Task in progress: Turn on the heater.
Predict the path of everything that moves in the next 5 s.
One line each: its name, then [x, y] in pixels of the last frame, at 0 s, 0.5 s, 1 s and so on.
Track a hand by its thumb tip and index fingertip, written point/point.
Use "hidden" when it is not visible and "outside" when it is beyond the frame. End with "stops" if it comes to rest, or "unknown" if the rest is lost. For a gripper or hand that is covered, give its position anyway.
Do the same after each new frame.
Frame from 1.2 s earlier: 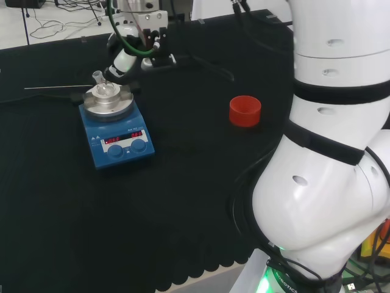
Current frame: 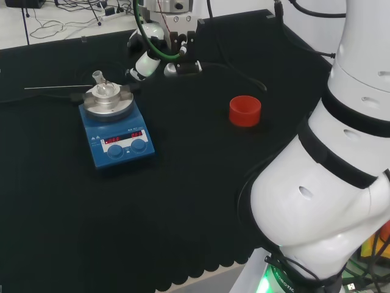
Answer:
five-fingered robot hand: [129, 76]/[130, 54] [132, 92]/[131, 69] [133, 105]/[129, 83] [130, 112]/[122, 93] [127, 120]/[114, 104] [126, 128]/[110, 114] [127, 137]/[110, 125] [126, 144]/[110, 134] [127, 148]/[109, 139] [127, 151]/[109, 143] [127, 151]/[110, 144]

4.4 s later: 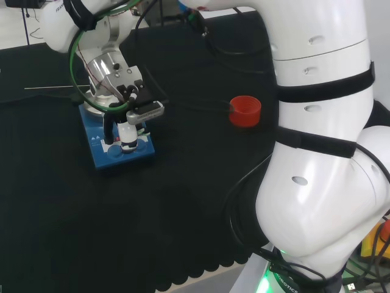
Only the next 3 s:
five-fingered robot hand: [127, 151]/[109, 143] [127, 151]/[110, 144] [128, 151]/[111, 145] [130, 153]/[113, 146] [131, 154]/[114, 148] [131, 156]/[114, 150] [130, 157]/[112, 151]

